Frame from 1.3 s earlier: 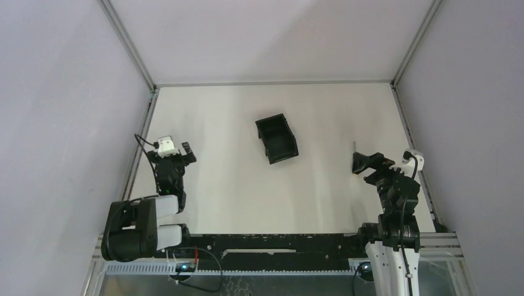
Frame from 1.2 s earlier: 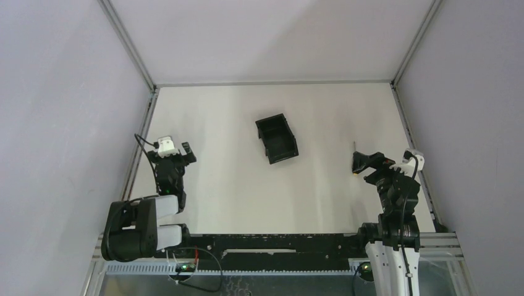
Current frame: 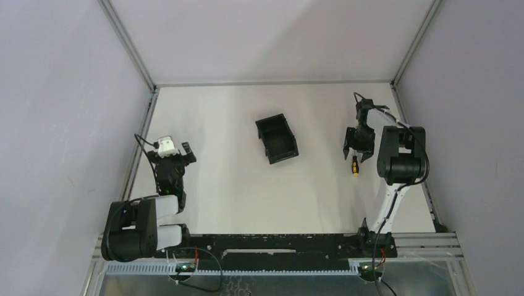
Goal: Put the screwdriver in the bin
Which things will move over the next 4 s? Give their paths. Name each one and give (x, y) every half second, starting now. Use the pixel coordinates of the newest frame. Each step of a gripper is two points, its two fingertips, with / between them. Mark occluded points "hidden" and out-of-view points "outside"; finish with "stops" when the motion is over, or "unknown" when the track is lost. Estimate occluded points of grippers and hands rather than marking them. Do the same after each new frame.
screwdriver with black and yellow handle: (355, 159) (359, 141) (363, 120) (297, 127) (279, 136) (277, 143) stops
right gripper: (346, 159)/(362, 161) (353, 142)/(363, 143) (361, 123)/(365, 123) (295, 126)/(299, 126) (277, 134)/(281, 132) (272, 139)/(278, 137) (276, 133)/(287, 130) (295, 143)/(308, 140) (321, 170)/(335, 172)

